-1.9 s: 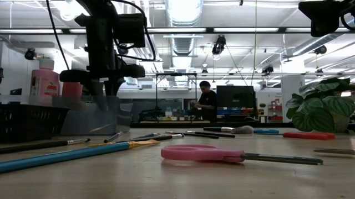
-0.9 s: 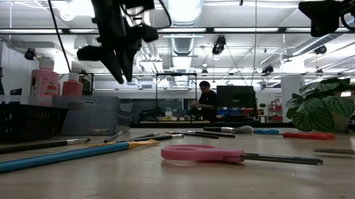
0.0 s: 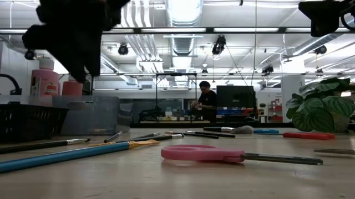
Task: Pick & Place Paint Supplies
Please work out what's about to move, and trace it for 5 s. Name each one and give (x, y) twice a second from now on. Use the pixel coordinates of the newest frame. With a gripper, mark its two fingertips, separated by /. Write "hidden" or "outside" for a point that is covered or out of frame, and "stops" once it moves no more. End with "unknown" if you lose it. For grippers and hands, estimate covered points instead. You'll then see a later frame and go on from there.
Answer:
robot's left gripper: (84, 84)/(96, 78) (51, 115)/(61, 114) (46, 142)/(56, 143) (44, 144)/(53, 145) (48, 145)/(48, 145) (49, 144)/(49, 144) (50, 144)/(51, 144) (48, 145)/(52, 145) (50, 144)/(51, 145) (52, 140)/(52, 140) (52, 139)/(52, 139)

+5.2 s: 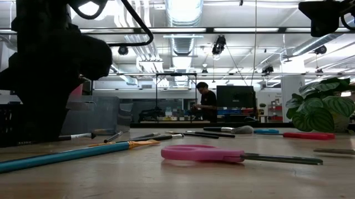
black makeup brush with silver ferrule: (44, 140) (55, 110) (94, 62) (108, 71) (102, 90) (100, 95) (101, 97) (98, 102) (93, 109) (95, 122) (97, 132)
large pink paint bottle: hidden (45, 93) (45, 93) (45, 93) (41, 92) (41, 93) (41, 93) (34, 94) (24, 95) stops
robot's left gripper: (52, 137)/(53, 137) (64, 107)/(64, 107) (106, 62)/(106, 62) (113, 69)/(113, 69) (106, 91)/(106, 90) (103, 95)/(103, 95) (105, 96)/(105, 96) (105, 97)/(106, 97) (98, 113)/(98, 113) (99, 112)/(102, 112) (96, 111)/(107, 108)

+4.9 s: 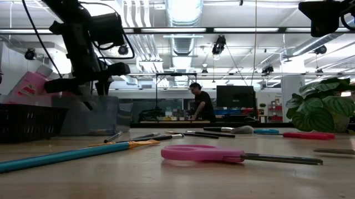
large pink paint bottle: (24, 96) (19, 94) (14, 92) (11, 92) (8, 92) stops
robot's left gripper: (96, 113)/(106, 110) (88, 105)/(99, 103) (74, 97)/(84, 95) (74, 88)/(85, 85) (70, 45)/(79, 37) outside outside outside outside outside outside

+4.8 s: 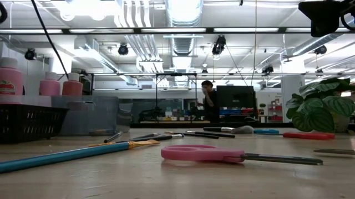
slim black brush with silver ferrule: hidden hidden hidden hidden hidden hidden (29, 67) (59, 65) (93, 73) (96, 84) (88, 98)
large pink paint bottle: (7, 92) (7, 92) (7, 92) (7, 92) (7, 92) (7, 92) (7, 92) (9, 92) (13, 93) stops
robot's left gripper: outside outside outside outside outside outside outside (71, 62)/(72, 62) (99, 74)/(100, 74) (98, 84)/(98, 84) (92, 100)/(92, 100)

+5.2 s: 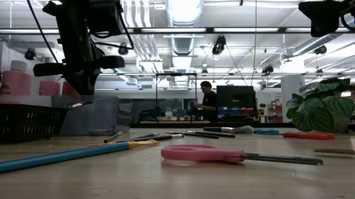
slim black brush with silver ferrule: (84, 103) (88, 126) (85, 131) (79, 131) stops
robot's left gripper: (89, 103)/(89, 103) (87, 103)/(94, 102) (88, 100)/(96, 99) (85, 72)/(92, 70) (6, 52)/(18, 50) outside outside outside outside outside outside

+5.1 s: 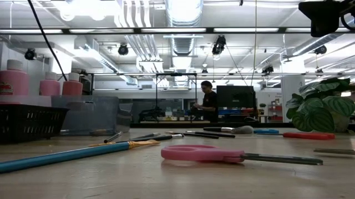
thin dark paintbrush: hidden hidden hidden hidden hidden hidden hidden (27, 68) (42, 71) (68, 77) (94, 83)
robot's left gripper: outside outside outside outside outside outside outside outside (56, 73)/(57, 73) (98, 78)/(99, 78) (104, 83)/(105, 83)

